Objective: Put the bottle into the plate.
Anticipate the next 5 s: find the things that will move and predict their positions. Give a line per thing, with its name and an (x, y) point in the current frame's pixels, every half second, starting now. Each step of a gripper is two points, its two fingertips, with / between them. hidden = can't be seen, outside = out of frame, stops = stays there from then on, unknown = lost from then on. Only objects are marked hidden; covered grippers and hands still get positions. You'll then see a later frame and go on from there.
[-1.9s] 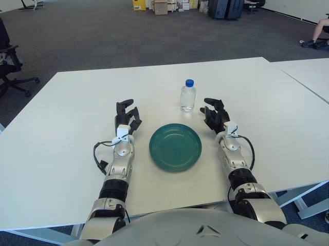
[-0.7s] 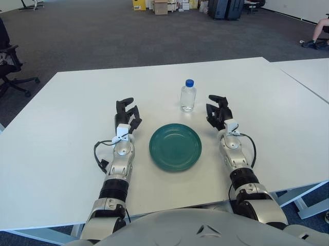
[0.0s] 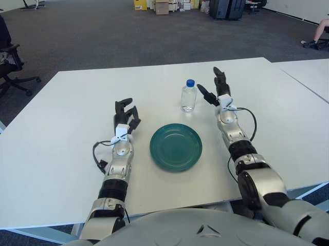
right gripper: (197, 85)/(214, 67) (180, 82)/(198, 58) (175, 86)/(191, 62) (172, 88)/(187, 65) (178, 86)/(195, 67) (184, 84)/(203, 69) (187, 89)/(206, 78) (184, 92)/(202, 82) (184, 92)/(202, 82) (185, 92)/(203, 82) (182, 92)/(195, 75)

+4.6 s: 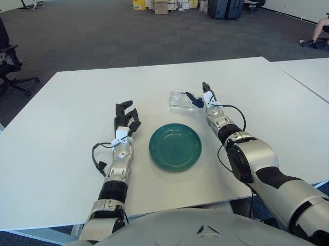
left gripper: (135, 109)/(132, 102) (136, 110)/(133, 103) (136, 111)/(134, 105) (137, 110)/(135, 104) (141, 109)/(138, 102) (142, 111)/(139, 104) (141, 113)/(138, 106) (140, 115)/(136, 108) stops
right gripper: (186, 92)/(204, 82) (181, 92)/(193, 73) (177, 92)/(183, 64) (171, 99)/(168, 67) (173, 107)/(166, 76) (176, 117)/(169, 87) (179, 118)/(173, 89) (181, 120)/(177, 91) stops

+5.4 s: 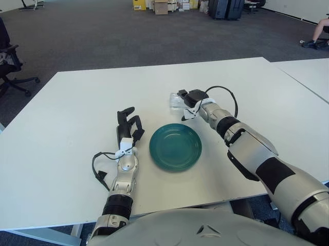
clear plastic bottle with blue cap: (186, 101) (187, 102) (190, 102) (193, 103) (195, 105) (197, 107) (196, 108) stops
right gripper: (182, 120)/(178, 94) (185, 119)/(179, 95) (191, 119)/(182, 96) (197, 120)/(185, 98) (203, 122)/(187, 101) (210, 126)/(192, 106) (214, 130)/(195, 113) (220, 135)/(201, 118) (216, 118)/(201, 99) (209, 96)/(199, 73) (202, 86)/(195, 61)

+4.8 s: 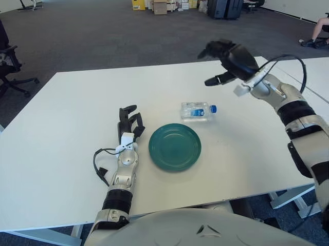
right gripper: (205, 83)/(198, 57) (196, 91)/(190, 66) (188, 99)/(182, 74) (182, 106)/(176, 81) (188, 108)/(182, 81) (195, 107)/(191, 81) (194, 110)/(191, 84) (192, 115)/(186, 89) (191, 119)/(184, 94) (191, 122)/(182, 96) (192, 124)/(182, 97)

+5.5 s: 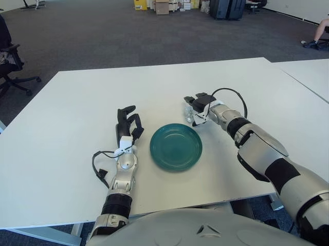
clear plastic bottle with blue cap: (200, 111) (201, 111) (201, 112) (202, 112) (203, 114) (203, 113) (202, 111) (200, 86) (189, 80) (178, 103) (178, 128)
left gripper: (137, 114)/(135, 107) (137, 113)/(135, 106) (136, 114)/(134, 107) (135, 114)/(133, 107) (135, 115)/(133, 108) (134, 115)/(132, 108) (134, 116)/(132, 108) (133, 116)/(131, 108) (131, 114)/(129, 107) stops
right gripper: (193, 125)/(184, 98) (193, 125)/(185, 98) (193, 125)/(187, 101) (193, 125)/(190, 104) (197, 126)/(192, 107) (197, 125)/(192, 106) (196, 122)/(192, 103) (194, 99)/(190, 78) (188, 96)/(177, 74) (184, 117)/(164, 100) (188, 140)/(164, 128)

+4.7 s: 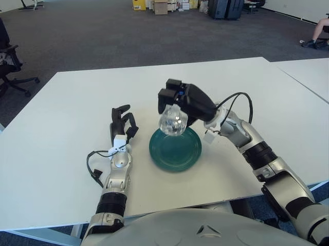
clear plastic bottle with blue cap: (175, 114) (179, 137) (179, 134) (179, 133) (178, 131) (177, 132) (178, 135) (179, 139) (179, 140) (175, 140) (166, 144)
right gripper: (184, 126)/(160, 112) (190, 149)/(166, 139) (189, 146)/(167, 135) (187, 144)/(166, 134) (186, 142)/(165, 132) (185, 143)/(164, 134) (187, 143)/(166, 137) (188, 148)/(166, 142) (190, 150)/(167, 141) (188, 153)/(162, 134) (186, 157)/(152, 130)

